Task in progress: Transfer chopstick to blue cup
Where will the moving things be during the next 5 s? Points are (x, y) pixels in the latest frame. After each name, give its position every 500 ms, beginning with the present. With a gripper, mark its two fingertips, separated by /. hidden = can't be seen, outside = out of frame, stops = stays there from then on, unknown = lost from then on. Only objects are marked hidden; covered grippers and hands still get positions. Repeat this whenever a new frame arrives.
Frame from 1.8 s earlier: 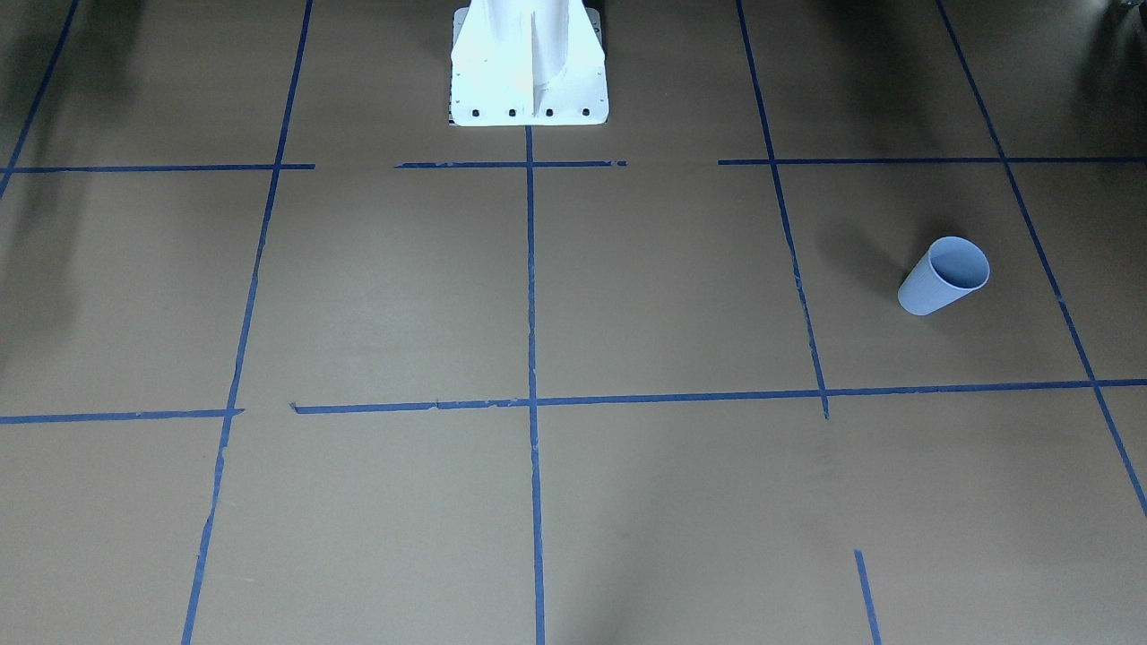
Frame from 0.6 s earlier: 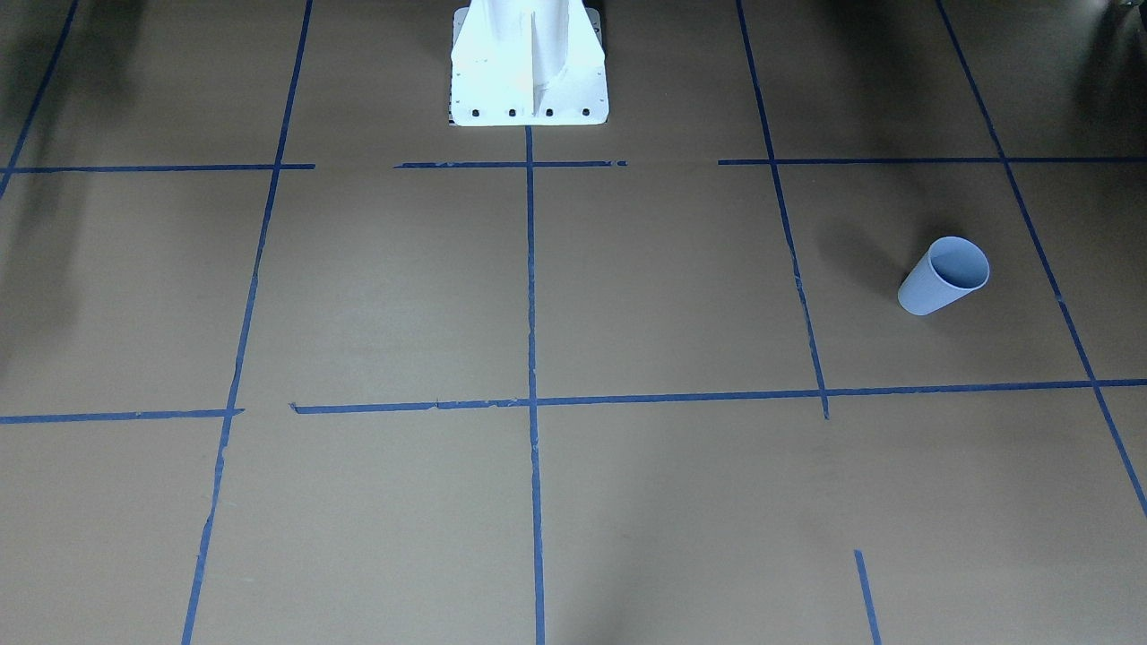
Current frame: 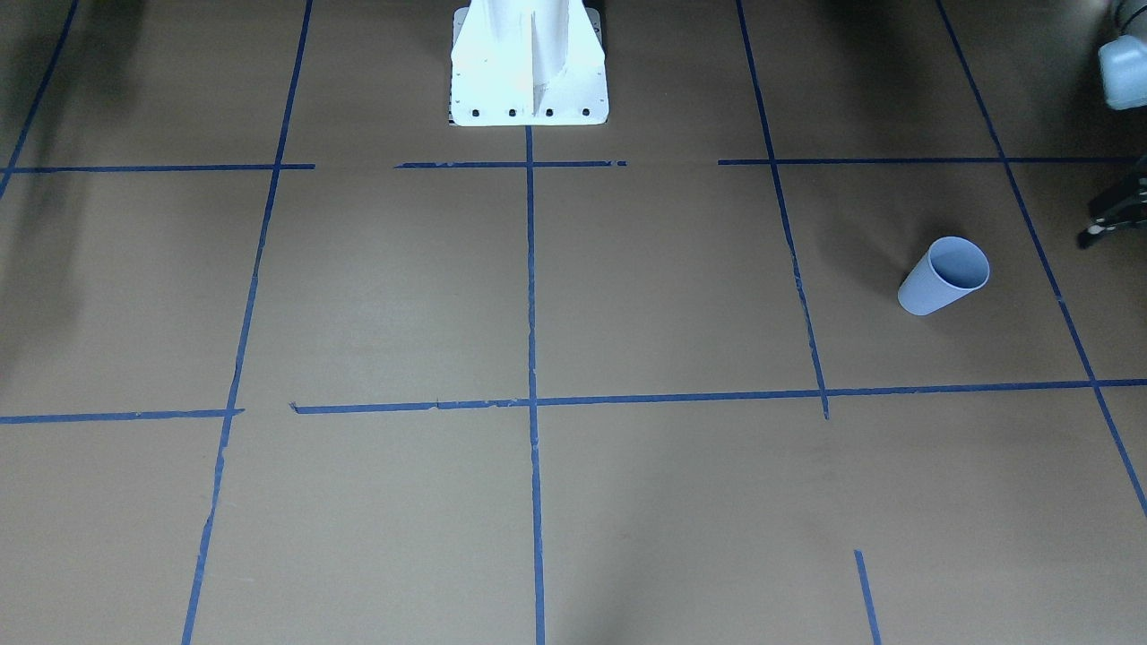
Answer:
blue cup: (943, 276) (943, 276) (943, 276) (942, 276) (940, 274) (831, 269) (701, 262) (576, 256) (543, 259) (532, 260) (532, 260)
robot's left gripper: (1144, 272)/(1076, 252) (1045, 283)/(982, 272) (1012, 281)/(951, 274) (986, 281)/(936, 276) (957, 283)/(951, 283) (925, 298)/(922, 298) (737, 290)/(735, 290) (590, 263)/(587, 263) (550, 266)/(547, 266) (565, 262)/(530, 264) (637, 245)/(571, 241)

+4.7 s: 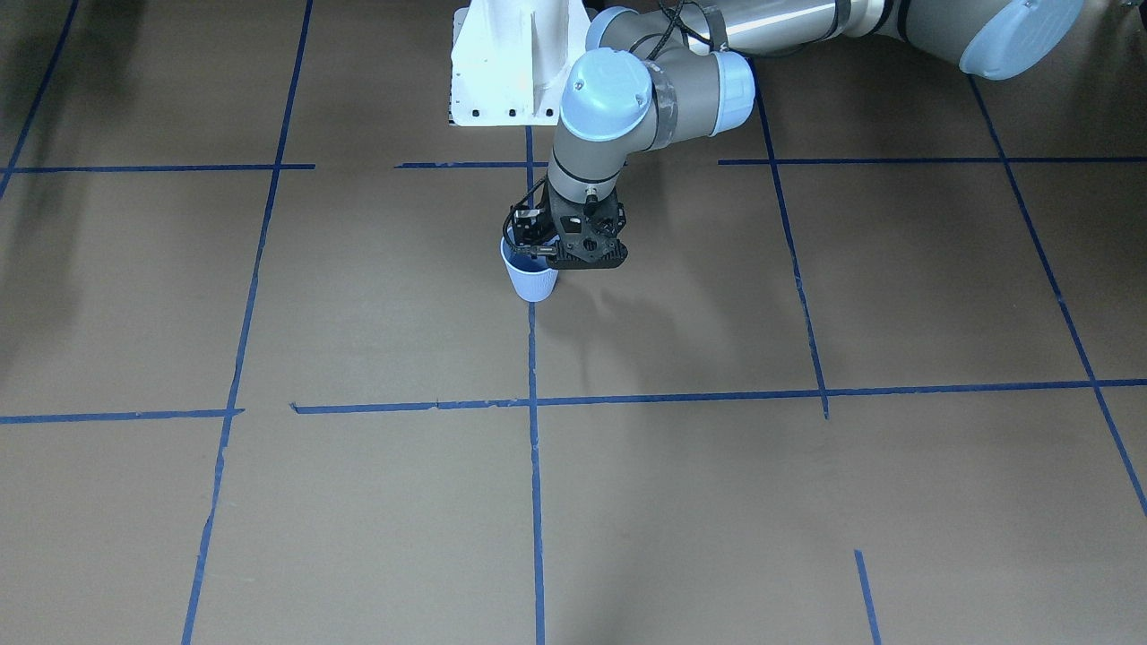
robot's left gripper: (586, 253)/(528, 253) (709, 248)/(641, 237) (956, 274)/(886, 250) (1123, 240)/(1055, 223) (1133, 235)/(1065, 218) stops

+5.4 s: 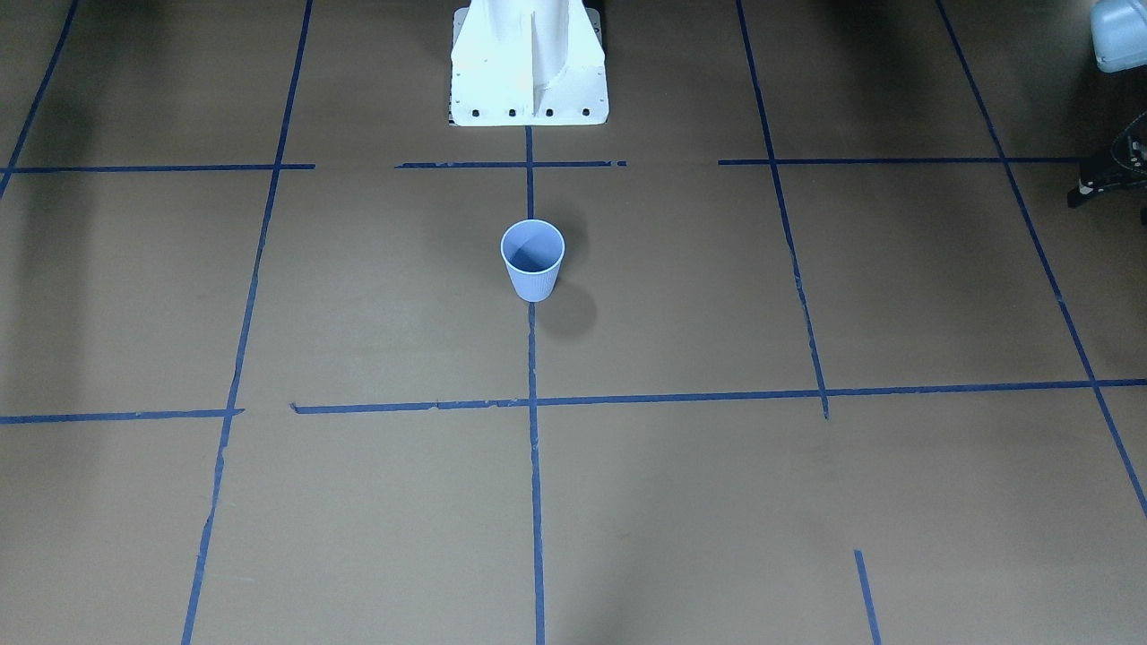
pink chopstick: hidden (7, 263) (194, 256) (307, 253) (391, 251) (474, 250) (502, 252) (506, 257) (511, 252) stops
robot's left gripper: (1133, 225)/(1066, 209) outside/(1090, 192) outside/(1135, 180) outside/(1138, 180) outside/(1138, 179) outside/(1137, 179) outside/(1137, 179) outside/(1137, 179) outside/(1137, 179) outside/(1137, 179) outside
robot's right gripper: outside outside (150, 308)/(143, 308) (338, 273)/(330, 272) (423, 265)/(416, 262) (459, 278)/(452, 275) (468, 271)/(462, 269) (478, 271)/(464, 265) (505, 272)/(439, 247) (462, 283)/(386, 262) (320, 312)/(234, 303)

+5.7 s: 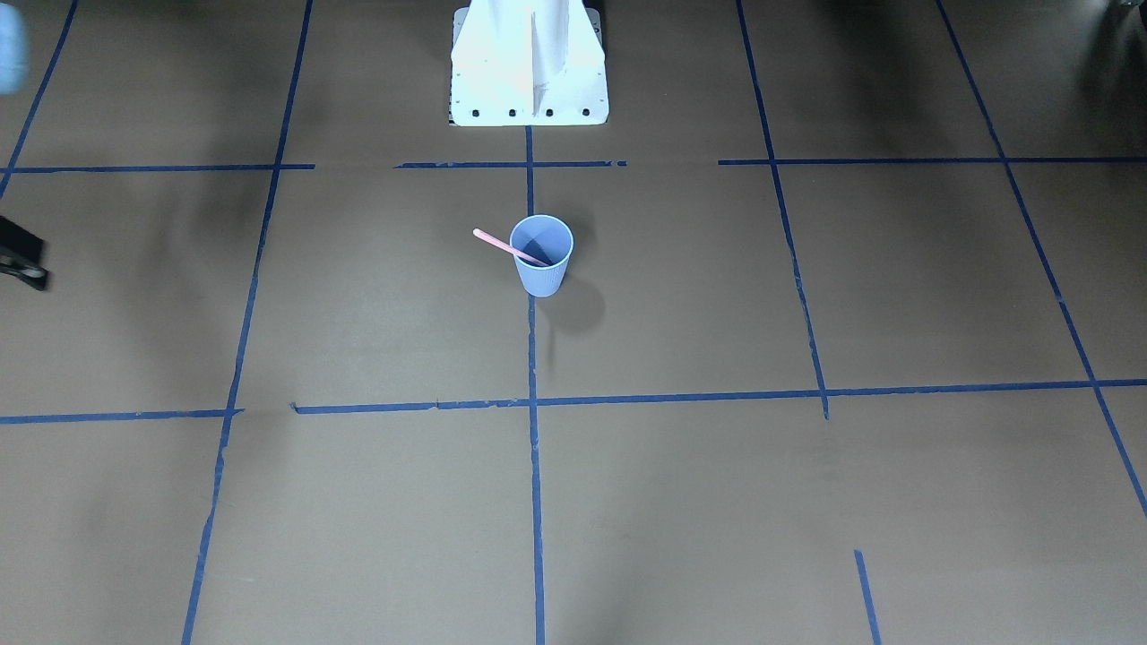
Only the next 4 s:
robot's right gripper: (19, 299)/outside outside outside stops

